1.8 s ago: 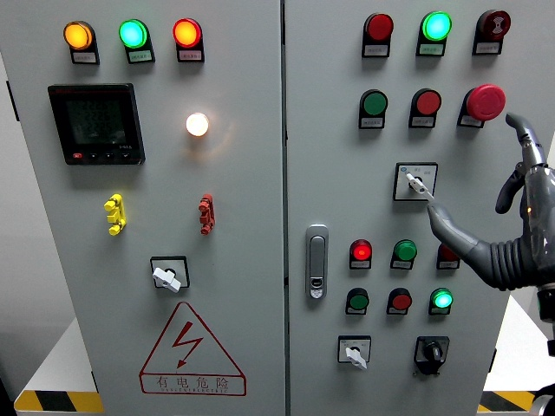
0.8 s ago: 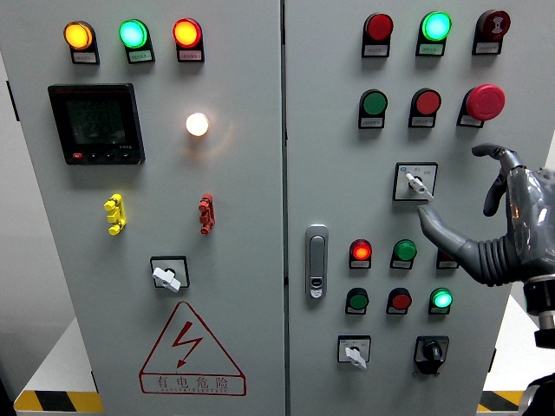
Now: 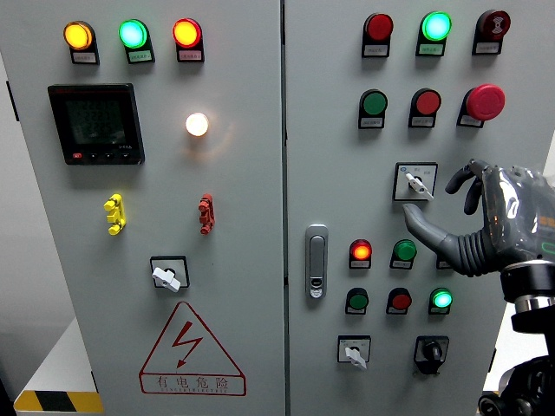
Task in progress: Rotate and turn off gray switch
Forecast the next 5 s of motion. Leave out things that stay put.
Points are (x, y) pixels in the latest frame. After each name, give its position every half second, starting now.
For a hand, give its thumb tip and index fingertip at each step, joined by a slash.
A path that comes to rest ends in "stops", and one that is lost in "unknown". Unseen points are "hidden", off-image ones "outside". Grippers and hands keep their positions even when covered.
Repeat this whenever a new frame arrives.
gray robot hand: (406, 207)/(448, 190) (400, 205)/(441, 192) (396, 203)/(436, 190) (394, 200)/(434, 188) (401, 194)/(432, 192) (401, 188)/(428, 191) (402, 185)/(426, 190) (402, 182)/(424, 189) (403, 180)/(422, 190) (403, 180)/(422, 190) (406, 179)/(422, 196)

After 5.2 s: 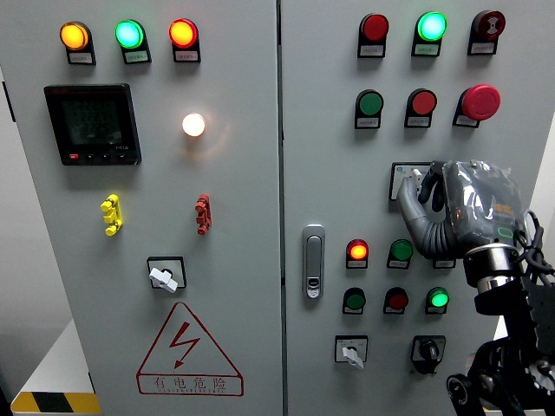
gray robot hand: (408, 179)/(421, 200) (408, 179)/(421, 200) (392, 186)/(421, 201) (378, 199)/(421, 201) (375, 201)/(422, 201) (377, 202)/(424, 201) (380, 202)/(425, 197) (387, 202)/(431, 190) (397, 202)/(440, 189) (411, 206)/(455, 193) (426, 217)/(473, 194)

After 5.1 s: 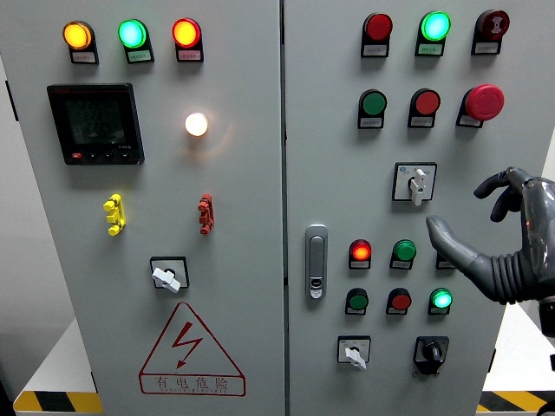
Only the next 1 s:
gray robot hand: (429, 219)/(476, 194) (439, 236)/(497, 173) (443, 241)/(518, 156)

